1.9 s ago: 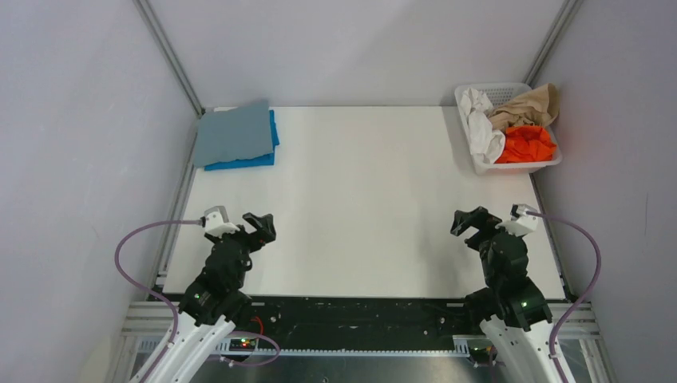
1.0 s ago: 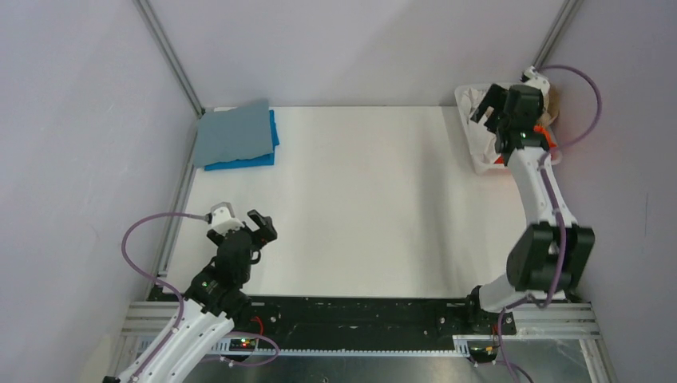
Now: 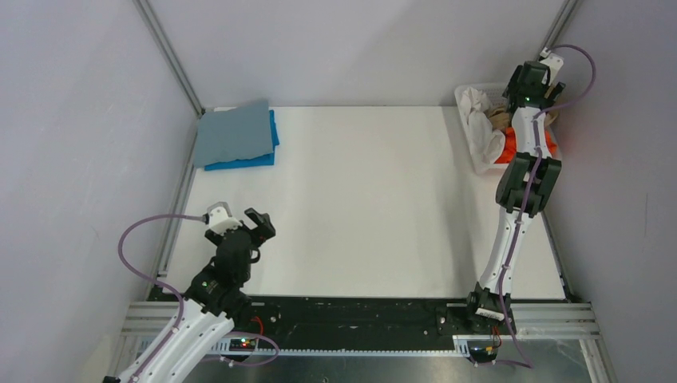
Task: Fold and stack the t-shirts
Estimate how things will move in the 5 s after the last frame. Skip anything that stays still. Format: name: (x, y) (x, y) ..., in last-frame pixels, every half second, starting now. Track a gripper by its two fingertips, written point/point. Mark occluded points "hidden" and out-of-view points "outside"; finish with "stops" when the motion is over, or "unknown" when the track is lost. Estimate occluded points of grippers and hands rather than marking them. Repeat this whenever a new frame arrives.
tan t-shirt: (527, 109) (523, 110) (522, 81) (461, 73) (385, 162) (365, 215) (367, 222) stops
robot's left gripper: (239, 228)/(266, 215) (240, 229)/(267, 216) (240, 225)/(266, 212) (247, 224)/(273, 212) (259, 228)/(283, 218) (260, 238)/(284, 226) (284, 250)/(311, 247) (320, 251)/(340, 260) (331, 254)/(343, 261) (335, 254)/(340, 257) (326, 255)/(326, 255)
robot's right gripper: (518, 92)/(543, 104) (519, 102)/(521, 103) (540, 36)/(540, 36) outside (366, 93)/(366, 93) (355, 154)/(355, 154) (362, 161)/(391, 160) (404, 236)/(434, 239) (406, 239)/(435, 242) (408, 240)/(436, 243) (397, 256)/(426, 253)

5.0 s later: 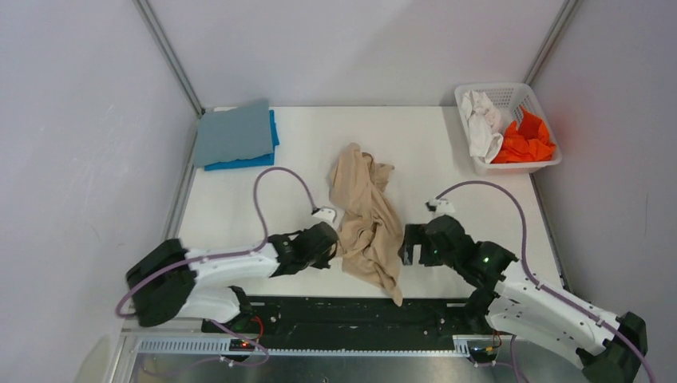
tan t-shirt: (366, 222) (359, 214) (362, 200) (360, 167) (358, 198) (349, 214) (349, 216) (352, 222) (352, 222) (345, 217) (345, 218)
robot's left gripper: (327, 255)/(327, 255) (314, 245)/(314, 245) (283, 214)/(283, 214) (245, 135)/(245, 135) (144, 132)/(144, 132) (219, 99)/(219, 99) (261, 151)/(289, 145) (309, 180)/(338, 176) (305, 231)/(333, 229) (292, 221)/(319, 215) (271, 217)/(297, 206)
robot's right gripper: (400, 253)/(428, 251) (384, 303)/(406, 291) (408, 237)/(408, 237) (428, 144)/(428, 144) (487, 142)/(487, 142) (434, 98)/(434, 98) (392, 141)/(414, 137) (393, 165)/(421, 155) (421, 211)/(442, 204) (419, 200)/(420, 199) (451, 192)/(464, 194)

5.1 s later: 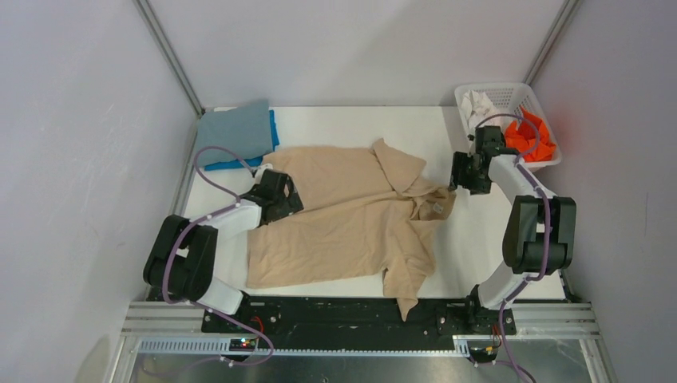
tan t-shirt: (345, 219) (345, 219) (345, 219) (351, 213) (352, 212) (352, 212) (356, 206) (359, 191) stops
robot's left gripper: (271, 216)/(297, 206) (272, 216)/(298, 207) (272, 216)/(298, 207) (272, 215)/(298, 206) (274, 208)/(301, 199) (280, 243)/(307, 235) (273, 233)/(298, 220) (280, 214)/(305, 203) (253, 239)/(278, 224) (246, 262)/(265, 247) (264, 246)/(264, 246)
robot's right gripper: (450, 188)/(470, 192) (386, 184)/(411, 170) (404, 190)/(407, 188) (423, 143)/(425, 143) (408, 144)/(438, 143) (399, 251)/(426, 257) (409, 217)/(432, 231) (418, 189)/(443, 199) (447, 180)/(473, 197) (437, 207)/(463, 222) (430, 218)/(456, 231)

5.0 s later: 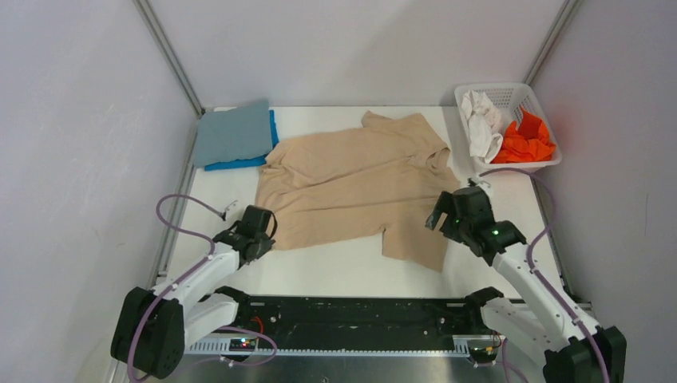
tan t-shirt: (360, 187) (360, 187) (360, 186) (360, 173) (358, 176) (354, 239) (360, 234) (361, 231) (358, 226) (354, 232) (353, 240)
robot's left gripper: (264, 246)/(264, 246) (263, 245)/(263, 245) (266, 245)/(266, 245) (257, 197)/(257, 197) (172, 156)/(172, 156) (87, 179)/(87, 179) (212, 109)/(212, 109) (276, 144)/(276, 144) (271, 129)/(271, 129) (264, 147)/(264, 147) (257, 165)/(257, 165)
robot's right gripper: (428, 221)/(455, 233) (419, 259)/(439, 264) (425, 259)/(427, 259) (430, 193)/(430, 193) (506, 127)/(506, 127) (611, 95)/(611, 95) (501, 79)/(501, 79) (430, 134)/(430, 134) (422, 139)/(422, 139) (424, 169)/(424, 169) (428, 198)/(429, 198)

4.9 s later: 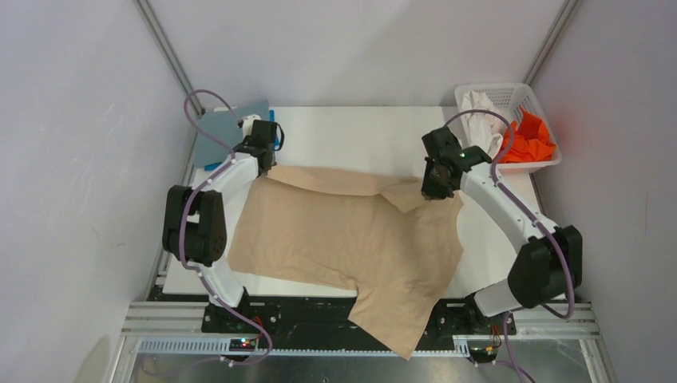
tan t-shirt: (353, 240) (352, 242) (352, 243) (354, 241) (357, 231) (362, 223) stops
robot's left gripper: (258, 165)/(258, 165) (252, 173)/(252, 173) (236, 174)/(264, 162) (266, 188)/(291, 178) (269, 188)/(291, 174) (269, 185)/(291, 170) (250, 212)/(275, 194) (241, 272)/(261, 251) (247, 267)/(258, 252) (257, 250)/(257, 250) (256, 251)/(256, 251)
robot's right gripper: (429, 196)/(429, 197) (423, 223)/(428, 224) (414, 219)/(445, 227) (406, 188)/(431, 198) (416, 164)/(437, 176) (416, 149)/(438, 159) (409, 177)/(440, 181) (419, 218)/(448, 224) (415, 220)/(445, 225) (413, 226)/(441, 230) (392, 297)/(415, 288)

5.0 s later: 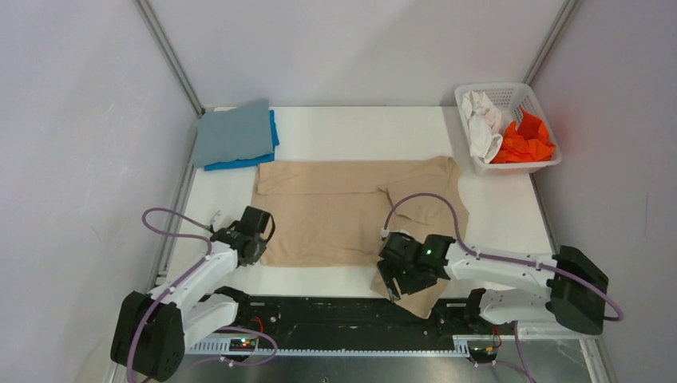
tan t-shirt: (363, 223) (364, 223) (364, 219) (363, 207) (362, 197) (359, 194) stops
robot's left gripper: (256, 250)/(256, 250) (256, 250)/(256, 250) (256, 246)/(256, 246) (257, 226)/(257, 226) (256, 213)/(256, 213) (255, 204)/(255, 204) (241, 197)/(259, 174) (265, 200)/(289, 185) (262, 193)/(285, 179) (256, 182)/(280, 167) (282, 193)/(308, 185)
robot's right gripper: (392, 299)/(415, 289) (400, 300)/(405, 299) (415, 271)/(415, 271) (418, 210)/(418, 210) (415, 180)/(415, 180) (416, 168)/(416, 168) (399, 149)/(425, 142) (394, 181)/(422, 183) (384, 156)/(409, 161) (394, 166)/(421, 172) (397, 207)/(424, 215)

